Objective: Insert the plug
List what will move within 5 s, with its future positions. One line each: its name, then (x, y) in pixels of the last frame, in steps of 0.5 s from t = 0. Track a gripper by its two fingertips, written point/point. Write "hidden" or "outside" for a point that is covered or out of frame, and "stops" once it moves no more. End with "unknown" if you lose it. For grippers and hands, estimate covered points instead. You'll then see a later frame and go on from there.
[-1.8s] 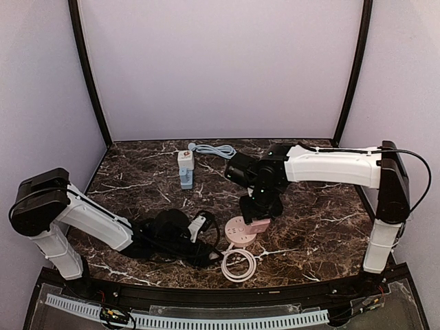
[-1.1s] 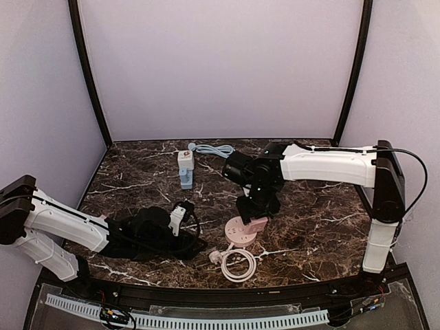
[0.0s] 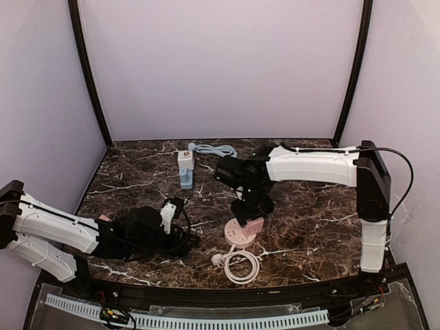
small pink plug: (103, 220) (103, 220) (103, 220) hidden hidden hidden hidden hidden hidden hidden (173, 190)
robot's left gripper: (183, 230)/(199, 239) (169, 224)/(189, 233) (159, 222)/(181, 231) (140, 221)/(166, 227) (113, 218)/(139, 210) (104, 225)/(121, 213) (100, 231)/(115, 218) (102, 228)/(112, 219) (103, 225)/(111, 219) (116, 206)/(125, 201) (153, 195)/(163, 196)
robot's right gripper: (243, 226)/(259, 219) (243, 225)/(259, 218) (241, 224)/(264, 215) (230, 204)/(259, 196) (243, 210)/(272, 204) (253, 213)/(280, 208) (258, 211)/(284, 206) (257, 212)/(284, 207) (257, 212)/(284, 207) (258, 209)/(285, 204) (254, 200)/(279, 194)

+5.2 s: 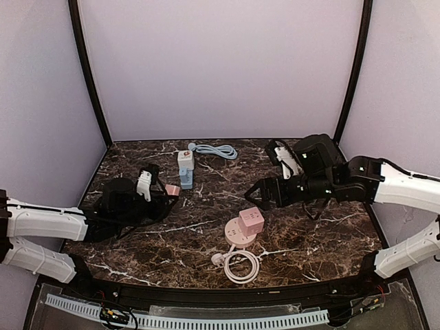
small pink plug: (173, 190) (198, 208) (210, 217) (213, 220) (216, 222) (226, 220) (233, 221) (236, 226) stops
robot's left gripper: (168, 195)/(177, 198) (205, 212)/(209, 222) (208, 215)/(212, 227) (210, 217)/(214, 229) (208, 212)/(215, 234) (193, 199)/(209, 228) (169, 186)/(193, 206) (160, 184)/(186, 199) (158, 184)/(184, 198) (156, 184)/(182, 197) (154, 183)/(180, 195)
robot's right gripper: (245, 197)/(270, 191) (223, 210)/(244, 206) (212, 218)/(229, 218) (207, 221)/(219, 222) (211, 224)/(218, 224) (226, 222)/(233, 222) (230, 222)/(237, 221) (233, 229)/(240, 227) stops

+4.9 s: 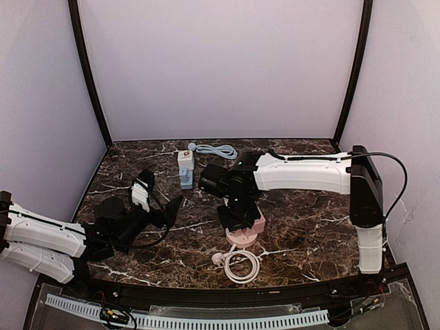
robot's left gripper: (155, 183)/(181, 196) (154, 183)/(180, 195) (154, 182)/(180, 194) (153, 182)/(179, 194) (152, 182)/(178, 194) (150, 182)/(176, 193) (125, 176)/(154, 181) (82, 170)/(111, 167) (80, 184)/(106, 182) (83, 180)/(107, 177) (90, 178)/(113, 176)
robot's right gripper: (233, 230)/(241, 228) (233, 231)/(240, 229) (232, 231)/(239, 229) (231, 231)/(239, 229) (224, 225)/(237, 221) (228, 187)/(258, 181) (267, 168)/(299, 162) (304, 159)/(331, 161) (312, 168)/(337, 167) (323, 175)/(348, 173) (325, 170)/(349, 170)

